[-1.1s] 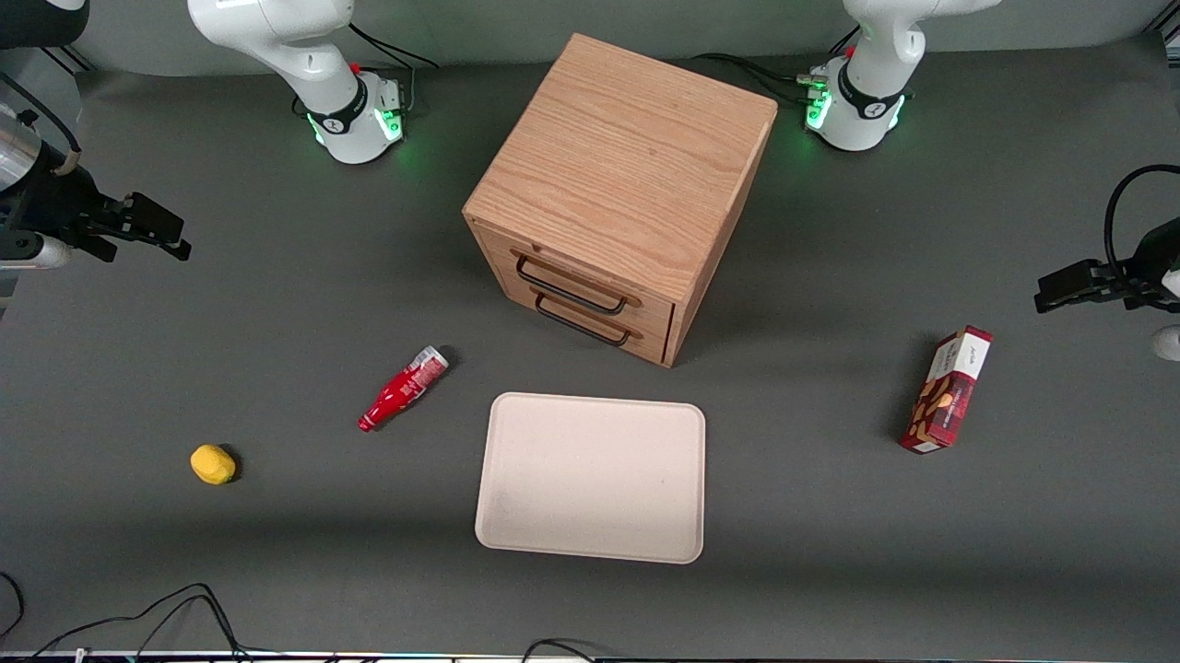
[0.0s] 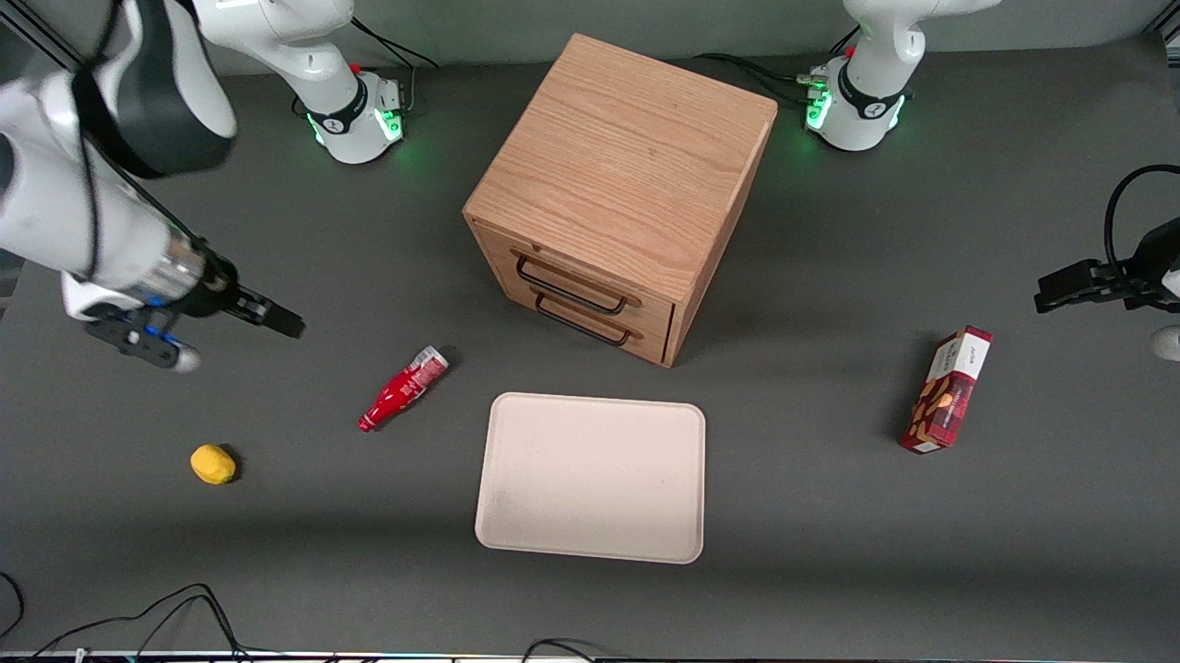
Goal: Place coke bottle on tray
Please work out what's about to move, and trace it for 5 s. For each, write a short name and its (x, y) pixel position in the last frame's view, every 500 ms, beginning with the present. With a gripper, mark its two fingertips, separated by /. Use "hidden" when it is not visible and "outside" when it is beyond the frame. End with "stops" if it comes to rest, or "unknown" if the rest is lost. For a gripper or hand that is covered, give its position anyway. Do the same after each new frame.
red coke bottle: (404, 389) (404, 389) (404, 389) (404, 389) (402, 394) (398, 401) (365, 423) (399, 449) (466, 473) (483, 476) (499, 478)
left gripper: (299, 335)/(302, 324) (375, 394)/(384, 383) (404, 416)/(411, 401) (413, 416)/(418, 400) (409, 417)/(414, 403) (404, 419)/(408, 406) (378, 441)/(384, 429) (418, 449)/(421, 435) (490, 474)/(492, 461) (506, 479)/(508, 466) (522, 485)/(524, 472)

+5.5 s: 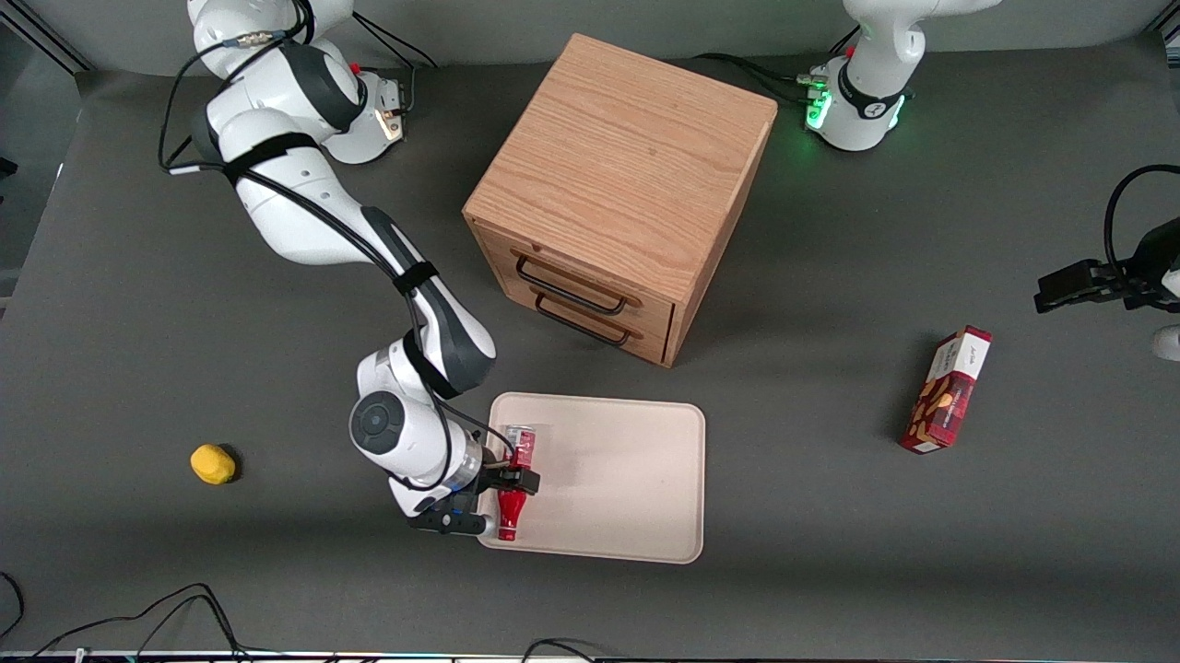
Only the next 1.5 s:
left gripper: (537, 490)/(538, 477) (430, 423)/(433, 410) (323, 356)/(328, 343) (219, 291)/(225, 278)

